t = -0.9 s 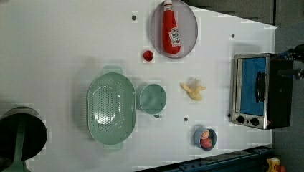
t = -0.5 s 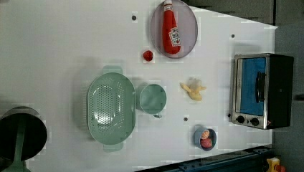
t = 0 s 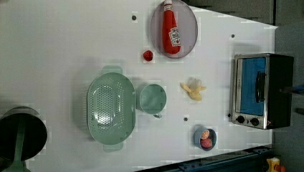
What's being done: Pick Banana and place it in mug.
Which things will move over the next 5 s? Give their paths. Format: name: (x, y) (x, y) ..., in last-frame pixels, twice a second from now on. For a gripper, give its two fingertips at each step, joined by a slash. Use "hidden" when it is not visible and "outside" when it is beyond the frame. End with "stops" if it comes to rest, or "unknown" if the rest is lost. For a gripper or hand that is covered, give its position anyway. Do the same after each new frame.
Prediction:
peeled toy banana: (194, 89) (194, 89) (194, 89) (194, 89) (193, 91) (192, 89) (196, 88) (229, 86) (248, 84) (213, 91) (168, 102)
black robot gripper: (280, 90)/(295, 111) (225, 96)/(241, 108) (207, 90)/(221, 99) (193, 83)/(207, 92) (185, 89)/(198, 95) (185, 88)/(195, 92) (190, 89)/(199, 92) (222, 86)/(234, 90) (240, 83)/(254, 89) (206, 90)/(219, 96) (160, 102)/(172, 107)

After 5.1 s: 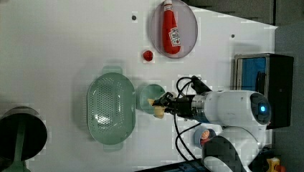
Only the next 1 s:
peeled toy banana: (160, 105) (157, 102) (149, 100)
black robot gripper: (152, 104)/(164, 110) (150, 96)/(165, 110) (159, 91)/(174, 106)

